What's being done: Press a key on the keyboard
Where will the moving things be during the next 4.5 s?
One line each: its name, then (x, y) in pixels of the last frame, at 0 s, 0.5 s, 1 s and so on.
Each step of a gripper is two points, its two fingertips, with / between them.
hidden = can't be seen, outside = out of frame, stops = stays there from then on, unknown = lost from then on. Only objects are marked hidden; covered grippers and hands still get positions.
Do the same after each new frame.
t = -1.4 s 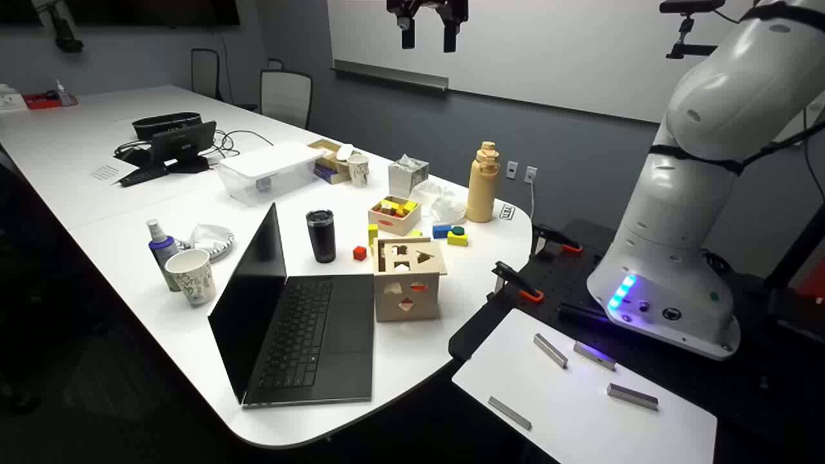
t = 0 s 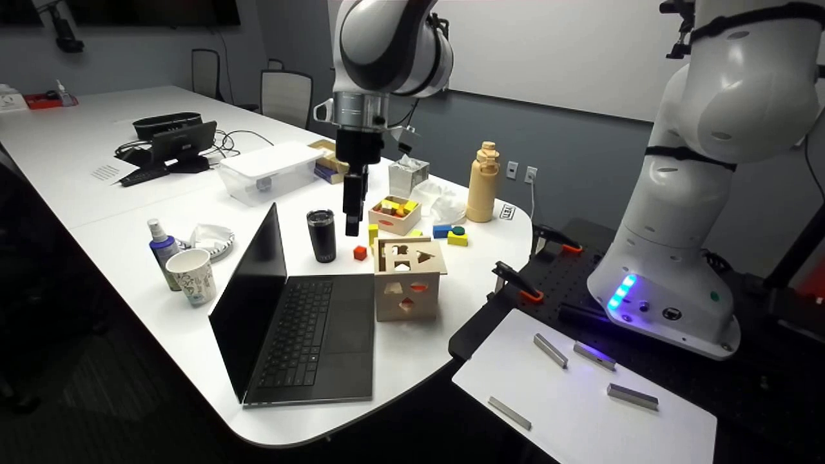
gripper: (356, 220)/(352, 234) (328, 274)/(328, 281) (328, 322)/(328, 322) (316, 342)/(316, 342) (312, 342)/(312, 342) (313, 343)/(313, 343) (310, 335)/(310, 335) (298, 283)/(298, 283) (318, 220)/(313, 225) (344, 181)/(326, 186)

